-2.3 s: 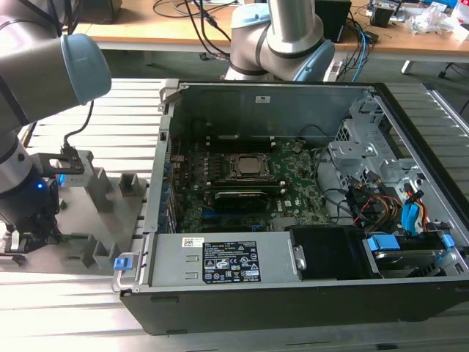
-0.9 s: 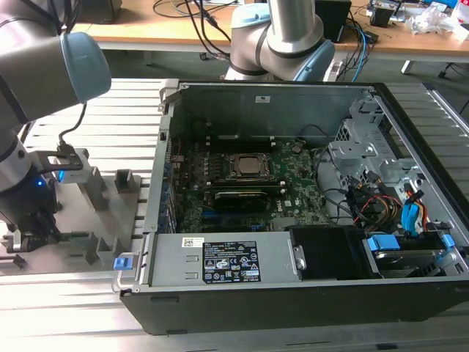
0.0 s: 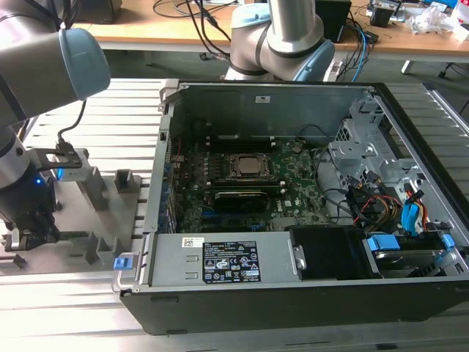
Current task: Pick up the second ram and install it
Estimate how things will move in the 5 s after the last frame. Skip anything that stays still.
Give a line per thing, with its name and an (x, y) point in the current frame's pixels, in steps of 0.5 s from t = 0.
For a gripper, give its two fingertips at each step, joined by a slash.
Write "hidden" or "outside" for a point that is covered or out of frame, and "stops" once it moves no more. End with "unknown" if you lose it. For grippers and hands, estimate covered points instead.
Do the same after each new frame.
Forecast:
green RAM stick: (48, 236) (47, 235) (47, 234) (45, 232) (43, 230) (41, 228) (40, 226) (38, 224) (37, 222) (35, 219) (33, 217)
gripper: (50, 243)/(49, 245) (49, 242)/(49, 245) (48, 241)/(48, 243) (47, 239)/(46, 241) (45, 237)/(44, 239) (43, 235)/(42, 237) (42, 233)/(41, 235) (40, 231)/(39, 233) (38, 229)/(38, 231) (37, 227)/(36, 230) (35, 225)/(34, 227)

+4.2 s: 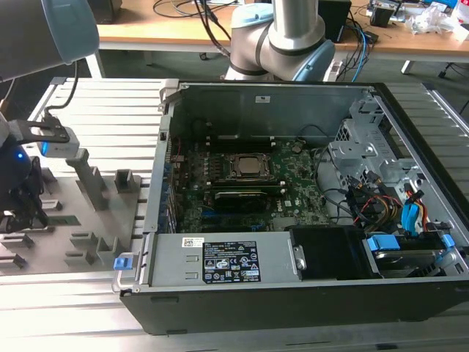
green RAM stick: (36, 221) (34, 218) (32, 215) (30, 213) (28, 210) (25, 208) (23, 205) (20, 202) (18, 199) (14, 194) (9, 189)
gripper: (38, 228)/(37, 231) (36, 226)/(35, 229) (34, 223)/(33, 225) (31, 220)/(31, 223) (29, 218)/(29, 220) (27, 215)/(26, 218) (25, 212)/(24, 214) (22, 209)/(21, 211) (20, 206)/(19, 209) (17, 203)/(16, 205) (16, 201)/(15, 203)

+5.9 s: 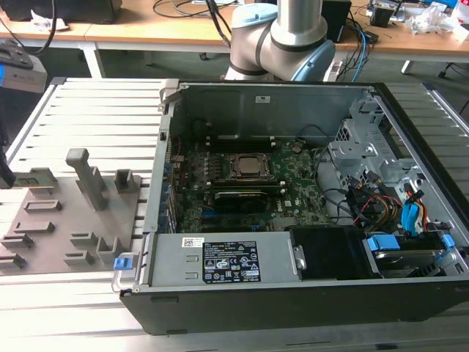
green RAM stick: (1, 180) (1, 168) (0, 156) (0, 144) (0, 134) (0, 128) (10, 128) (24, 128) (44, 128) (60, 128) (73, 128)
gripper: (5, 187)/(3, 189) (1, 179)/outside (1, 167)/outside (2, 158)/(1, 160) outside outside (10, 136)/(9, 138) (29, 136)/(29, 138) (51, 135)/(51, 138) (65, 135)/(65, 137) (81, 135)/(80, 137)

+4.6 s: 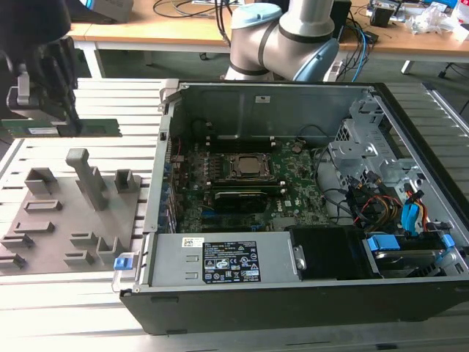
green RAM stick: (63, 128) (75, 128) (92, 128) (113, 128) (127, 128) (141, 128) (155, 128) (168, 128) (180, 128) (192, 128) (205, 128)
gripper: (69, 135)/(69, 137) (84, 135)/(84, 137) (97, 135)/(97, 137) (113, 134)/(113, 137) (131, 134)/(131, 136) (142, 134)/(141, 136) (156, 134)/(156, 136) (172, 133)/(172, 136) (185, 133)/(186, 135) (194, 133)/(195, 135) (209, 133)/(209, 135)

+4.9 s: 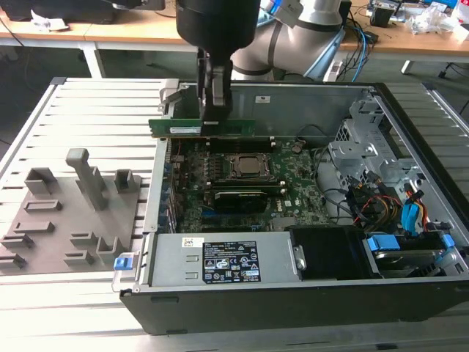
green RAM stick: (202, 128) (216, 128) (230, 128) (244, 127) (266, 126) (278, 126) (286, 125) (285, 124) (283, 126) (282, 132) (280, 138)
gripper: (207, 133)/(207, 135) (220, 132)/(220, 135) (232, 132)/(233, 134) (249, 131)/(249, 133) (269, 130)/(269, 132) (283, 129)/(283, 131) (291, 129)/(292, 131) (290, 127)/(290, 130) (287, 128)/(288, 130) (285, 135)/(286, 137) (284, 142)/(284, 144)

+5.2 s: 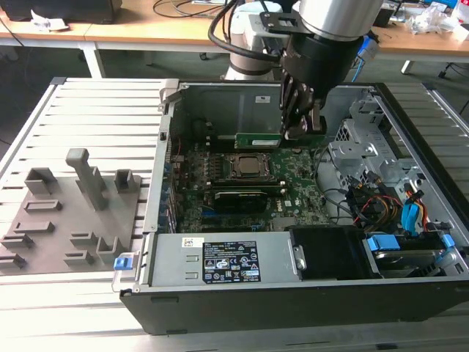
green RAM stick: (279, 141) (278, 144) (277, 147) (276, 150) (276, 151) (276, 151) (275, 153) (274, 157) (273, 161) (272, 164) (271, 167)
gripper: (283, 145)/(284, 147) (282, 149)/(282, 151) (280, 149)/(281, 151) (279, 154)/(280, 156) (279, 154)/(280, 156) (279, 154)/(280, 156) (279, 156)/(279, 158) (278, 160)/(278, 162) (277, 164)/(277, 166) (276, 168)/(277, 170) (275, 170)/(276, 172)

